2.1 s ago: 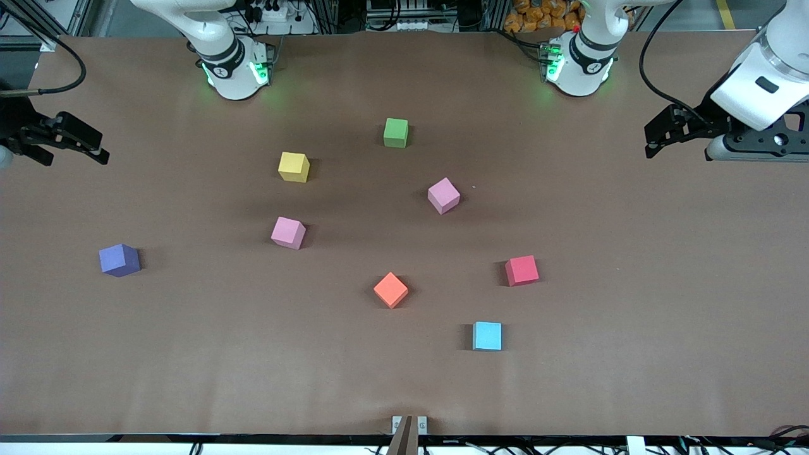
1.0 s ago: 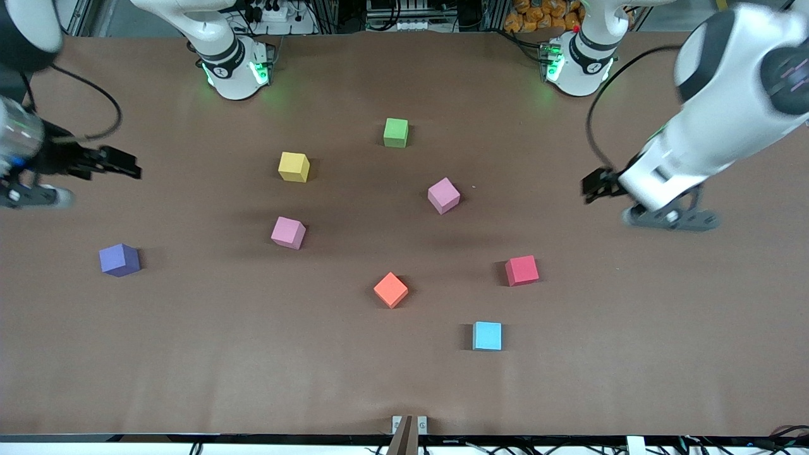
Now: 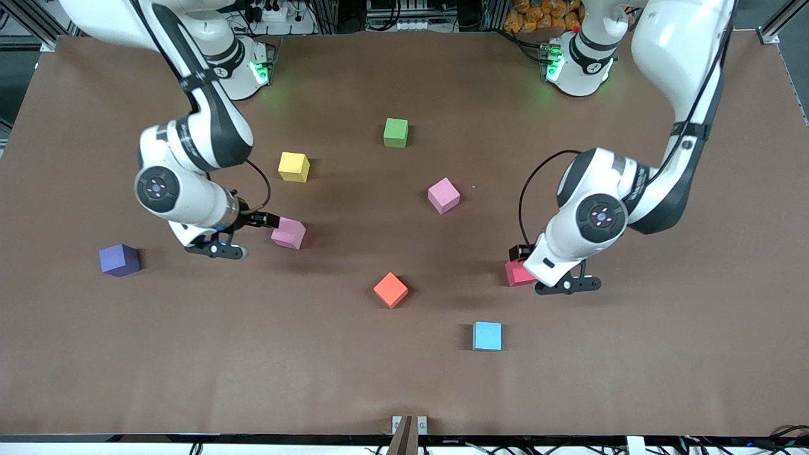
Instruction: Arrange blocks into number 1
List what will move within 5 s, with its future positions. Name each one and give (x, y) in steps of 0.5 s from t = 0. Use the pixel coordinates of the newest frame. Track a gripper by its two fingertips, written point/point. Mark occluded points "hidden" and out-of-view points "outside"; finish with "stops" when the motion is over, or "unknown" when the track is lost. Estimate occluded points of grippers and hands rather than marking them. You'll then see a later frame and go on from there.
pink block: (288, 233) (288, 233) (288, 233) (291, 234) (303, 229) (353, 202) (381, 182) (389, 171) (392, 164) (394, 158) (394, 154)
red block: (522, 270) (522, 270) (522, 270) (522, 270) hidden hidden hidden hidden hidden hidden (485, 267)
robot's left gripper: (520, 257)/(558, 253) (513, 270)/(547, 262) (508, 272)/(541, 264) (505, 272)/(536, 264) (511, 273)/(532, 269) (512, 276)/(533, 272) (509, 277)/(530, 273) (508, 277)/(529, 273) (494, 273)/(516, 269) (477, 266)/(499, 263) (476, 266)/(498, 262)
robot's right gripper: (239, 219)/(273, 224) (260, 229)/(293, 233) (267, 233)/(299, 236) (276, 237)/(302, 239) (291, 232)/(311, 234) (347, 202)/(367, 202) (370, 184)/(389, 184) (381, 172)/(400, 173) (381, 166)/(399, 167) (384, 158)/(402, 159) (384, 158)/(402, 159)

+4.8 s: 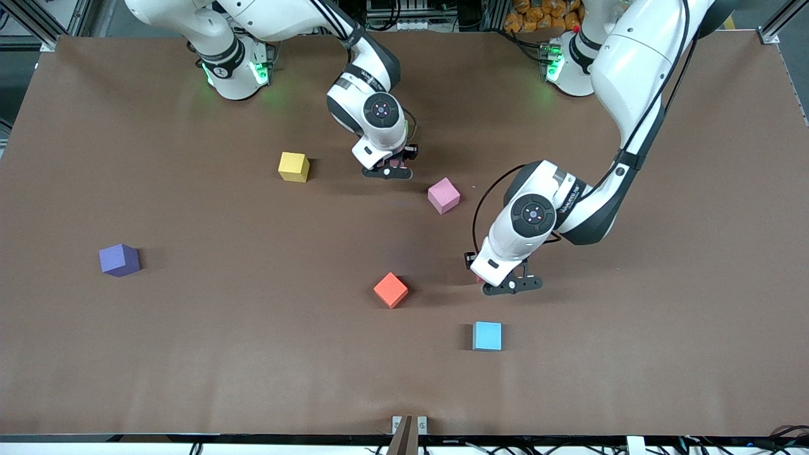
red block: (489, 269) (481, 265) (458, 253) hidden hidden hidden hidden hidden hidden (386, 173) (386, 173)
yellow block: (293, 167) (293, 167) (293, 167) (293, 167) (293, 167) (293, 167) (294, 168) (297, 172) (302, 179) (307, 186) (344, 196)
robot's left gripper: (477, 266)/(499, 263) (470, 263)/(492, 259) (444, 248)/(466, 244) (392, 204)/(414, 200) (379, 179)/(399, 178) (382, 179)/(401, 178) (380, 182)/(400, 181) (376, 175)/(395, 175) (369, 172)/(399, 172) (379, 187)/(411, 182) (431, 221)/(462, 208)
robot's right gripper: (384, 158)/(402, 159) (377, 158)/(406, 159) (335, 177)/(369, 179) (270, 190)/(307, 193) (260, 181)/(293, 183) (267, 176)/(299, 178) (270, 173)/(301, 175) (277, 171)/(307, 172) (284, 172)/(304, 173) (291, 186)/(313, 187) (331, 201)/(351, 203)

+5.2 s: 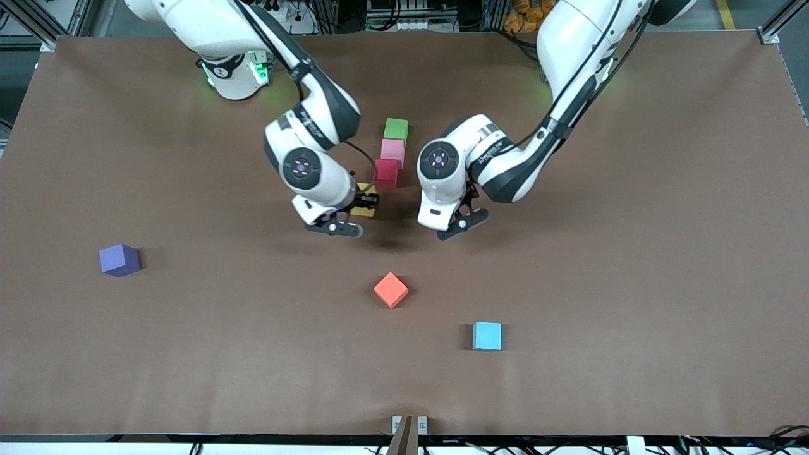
yellow block: (363, 200) (381, 206) (382, 205) (383, 201) stops
pink block: hidden (444, 195) (444, 195) hidden hidden hidden hidden hidden (436, 199) (424, 168) (409, 122)
robot's left gripper: (434, 218)/(464, 202) (436, 200)/(463, 183) (437, 197)/(463, 178) (434, 194)/(457, 178) (436, 193)/(453, 182) (434, 197)/(450, 187) (434, 197)/(450, 188) (434, 198)/(450, 189) (426, 202)/(444, 194) (408, 161)/(426, 155) (389, 103)/(407, 98)
robot's right gripper: (349, 202)/(369, 205) (367, 207)/(387, 210) (370, 206)/(389, 209) (372, 203)/(392, 206) (374, 201)/(393, 204) (374, 199)/(393, 202) (368, 198)/(399, 203) (333, 214)/(367, 222) (220, 228)/(257, 236) (141, 232)/(180, 240) (49, 175)/(95, 184)

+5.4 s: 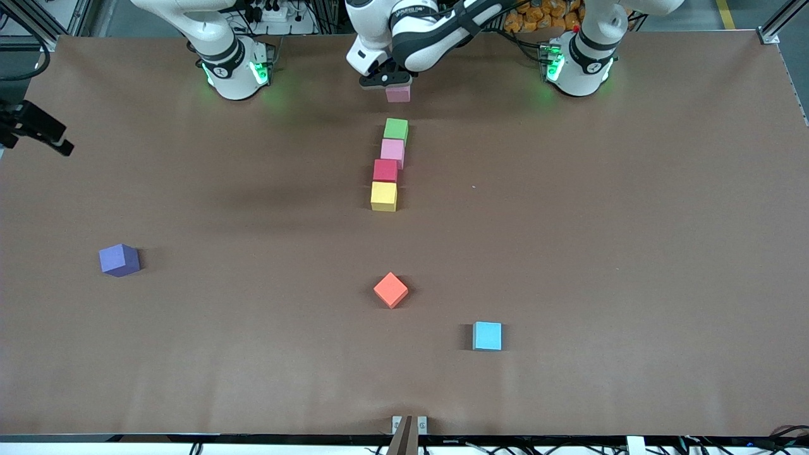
pink block: (398, 88) (402, 97) (402, 106) (400, 111) (399, 115) hidden hidden (398, 116) stops
robot's left gripper: (386, 81)/(404, 79) (392, 85)/(409, 85) (392, 100)/(409, 101) (390, 104)/(407, 105) (387, 111)/(405, 112) (378, 117)/(407, 117) (387, 156)/(421, 148) (469, 238)/(505, 221) (529, 253)/(568, 236) (553, 246)/(595, 233) (614, 220)/(661, 212)
robot's right gripper: (21, 143)/(72, 150) (39, 154)/(89, 160) (28, 166)/(80, 169) (26, 168)/(78, 171) stops

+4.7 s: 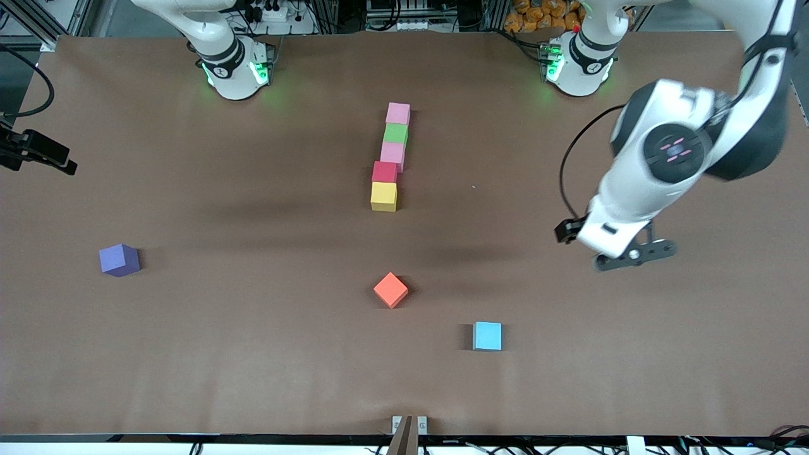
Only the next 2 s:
robot's left gripper: (568, 239)/(611, 228) (638, 204)/(688, 197) (681, 155)/(738, 152) (682, 141)/(740, 140) (682, 140)/(740, 138)

